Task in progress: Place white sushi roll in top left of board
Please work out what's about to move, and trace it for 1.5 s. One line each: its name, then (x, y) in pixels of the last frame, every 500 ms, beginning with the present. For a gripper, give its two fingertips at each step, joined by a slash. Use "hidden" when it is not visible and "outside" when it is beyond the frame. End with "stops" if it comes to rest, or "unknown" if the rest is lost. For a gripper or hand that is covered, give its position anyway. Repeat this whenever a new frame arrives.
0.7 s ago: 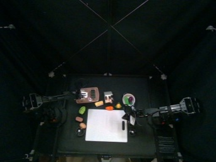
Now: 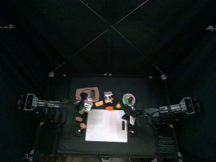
white sushi roll: (87, 107) (93, 114) (96, 119) (96, 119)
robot's left gripper: (88, 106)/(93, 108) (92, 118)/(97, 120) stops

